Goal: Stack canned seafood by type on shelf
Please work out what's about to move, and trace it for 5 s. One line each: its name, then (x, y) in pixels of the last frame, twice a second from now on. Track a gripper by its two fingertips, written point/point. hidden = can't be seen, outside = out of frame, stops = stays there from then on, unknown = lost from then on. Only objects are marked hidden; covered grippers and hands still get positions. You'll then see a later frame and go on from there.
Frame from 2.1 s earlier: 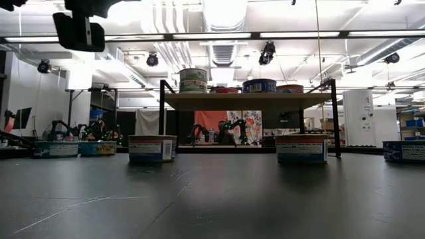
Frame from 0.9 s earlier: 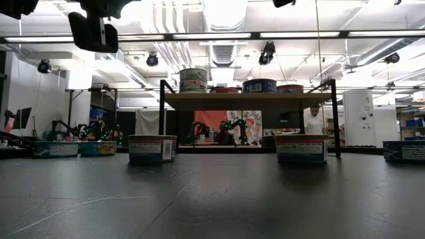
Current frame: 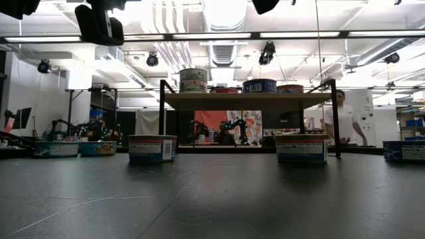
green seafood can: hidden hidden hidden (184, 0) (188, 1) (194, 13) (199, 34) (202, 51) (200, 63) (198, 76) (205, 77)
left gripper: outside outside outside outside outside outside outside (140, 19)/(132, 22) (143, 26)/(135, 30) (145, 33)/(138, 39) (149, 40)/(140, 47)
right gripper: outside outside outside outside outside outside outside (205, 57)/(211, 41) (204, 68)/(210, 54) (203, 80)/(210, 66) (211, 81)/(215, 67)

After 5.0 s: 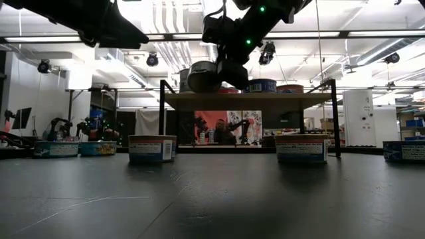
green seafood can: (205, 77) (205, 77) (206, 79) (205, 78) (206, 80) (207, 80) (206, 86) stops
left gripper: (149, 40)/(140, 47) (151, 42)/(141, 50) (151, 42)/(140, 49) (151, 42)/(140, 49) (151, 42)/(140, 49) (151, 42)/(140, 49) (151, 42)/(140, 49) (153, 40)/(143, 50) (155, 46)/(144, 56) stops
right gripper: (211, 81)/(215, 67) (211, 81)/(215, 68) (211, 86)/(215, 70) (208, 81)/(213, 67) (213, 84)/(215, 70) (220, 84)/(220, 74) (225, 76)/(228, 74) (230, 54)/(224, 50) (231, 72)/(228, 70) (230, 79)/(227, 77) (229, 86)/(226, 84)

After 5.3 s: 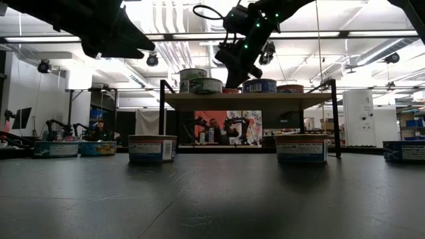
right gripper: (228, 90)/(226, 88) (239, 89)/(237, 87) (250, 88)/(248, 86) (256, 89)/(253, 87) (259, 89)/(256, 87) (257, 88)/(254, 86) (247, 82)/(244, 79) (231, 79)/(228, 76) (215, 76)/(212, 73) (203, 75)/(200, 72) (205, 80)/(202, 77)

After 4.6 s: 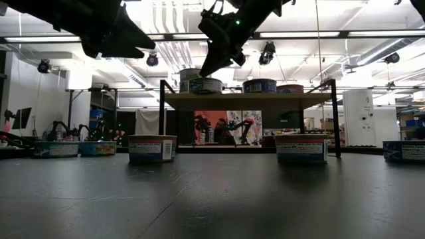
green seafood can: (206, 86) (205, 86) (205, 86) (209, 87) (211, 88) (217, 89) (224, 92) (228, 93) stops
right gripper: (203, 77)/(200, 74) (205, 81)/(203, 78) (207, 82)/(204, 79) (211, 83)/(208, 80) (213, 84)/(211, 81) (219, 85)/(217, 83) (226, 88)/(223, 85) (229, 88)/(226, 86) (228, 85)/(225, 83) (230, 65)/(227, 63) (238, 37)/(234, 33)

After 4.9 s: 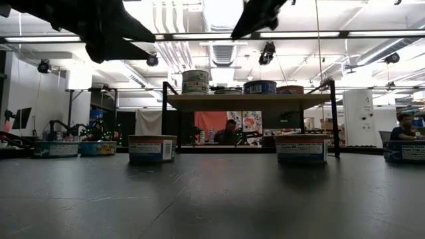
left gripper: (155, 39)/(149, 57) (143, 43)/(142, 65) (105, 87)/(109, 87) (93, 113)/(97, 110) (99, 121)/(103, 119) (99, 129)/(104, 126) (98, 139)/(103, 133) (98, 143)/(104, 138) (93, 147)/(105, 140) (79, 150)/(94, 140) (86, 145)/(95, 139)
right gripper: (234, 40)/(230, 37) (251, 29)/(247, 23) (257, 44)/(253, 38) (255, 42)/(251, 36) (269, 37)/(265, 32) (276, 27)/(272, 22) (278, 20)/(274, 14) (278, 22)/(275, 16) stops

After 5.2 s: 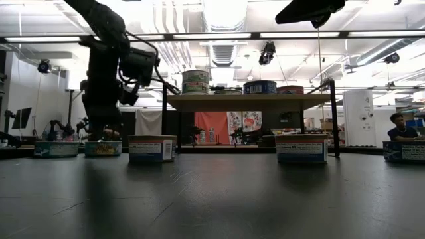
teal and yellow yellowfin tuna can: (103, 149) (103, 149) (92, 149) (76, 151) (61, 153) (66, 154) (71, 154) (76, 155) (85, 155) stops
left gripper: (97, 140)/(101, 138) (97, 143)/(101, 141) (83, 143)/(88, 142) (71, 139)/(76, 137) (64, 132)/(69, 131) (68, 136)/(74, 134) (72, 139)/(79, 138) (78, 142)/(84, 141) (81, 135)/(86, 132) (54, 120)/(61, 115) (53, 131)/(62, 126)
right gripper: (278, 24)/(275, 18) (279, 25)/(276, 19) (280, 27)/(276, 21) (280, 28)/(277, 22) (280, 28)/(276, 22) (272, 36)/(269, 30) (265, 44)/(261, 37) (257, 52)/(253, 44) (227, 59)/(222, 50) (182, 66)/(177, 57) (159, 85)/(152, 77)

